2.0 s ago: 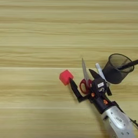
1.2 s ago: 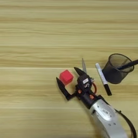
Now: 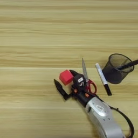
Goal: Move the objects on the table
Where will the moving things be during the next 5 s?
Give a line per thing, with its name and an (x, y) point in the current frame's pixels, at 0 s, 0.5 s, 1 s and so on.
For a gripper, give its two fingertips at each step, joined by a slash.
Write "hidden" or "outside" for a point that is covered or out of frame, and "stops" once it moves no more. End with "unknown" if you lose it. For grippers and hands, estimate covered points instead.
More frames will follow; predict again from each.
red cube: (66, 77) (67, 77) (66, 77) (67, 76) (71, 72) (73, 68) (74, 61) (73, 59) (71, 63) (70, 64) (70, 64)
black robot gripper: (54, 79)/(70, 70) (57, 77)/(70, 71) (58, 77)/(70, 72) (60, 75)/(70, 71) (63, 71)/(74, 67) (65, 67)/(76, 63) (66, 59)/(78, 56) (66, 57)/(77, 55) (65, 61)/(75, 59) (63, 63)/(74, 60) (61, 63)/(76, 58)

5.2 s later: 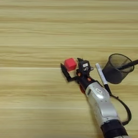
black robot gripper: (61, 63)/(77, 58) (61, 63)/(78, 58) (61, 62)/(78, 56) (63, 61)/(80, 55) (63, 59)/(80, 53) (65, 60)/(83, 53) (71, 68)/(90, 61) (79, 74)/(100, 70) (88, 77)/(111, 76) (95, 79)/(119, 81) (98, 81)/(121, 83)

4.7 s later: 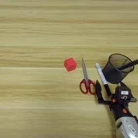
white marker with black cap: (103, 79) (103, 79) (103, 79) (103, 79) (103, 79) (103, 79) (100, 80) (97, 80) (96, 79) (103, 72) (115, 62)
red-handled scissors: (87, 79) (87, 79) (87, 79) (87, 79) (87, 79) (87, 79) (87, 79) (85, 79) (84, 79) stops
black robot gripper: (97, 80)/(121, 82) (98, 81)/(122, 84) (99, 82)/(122, 84) (100, 80)/(118, 83) (100, 80)/(112, 82) (101, 81)/(107, 80) (99, 81)/(103, 81) (95, 82)/(100, 81) (95, 81)/(99, 80) (101, 74)/(106, 73) (112, 65)/(118, 64)

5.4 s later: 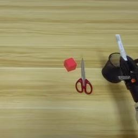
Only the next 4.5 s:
white marker with black cap: (124, 55) hidden hidden (137, 74) (136, 77) (134, 80) (133, 81) (133, 81) (133, 81) (136, 80)
black robot gripper: (121, 57)/(127, 56) outside outside (137, 78)/(137, 78) (134, 80)/(137, 80) (131, 83)/(137, 83) (129, 82)/(137, 84) (127, 81)/(137, 84) (127, 79)/(137, 82) (133, 78)/(137, 81)

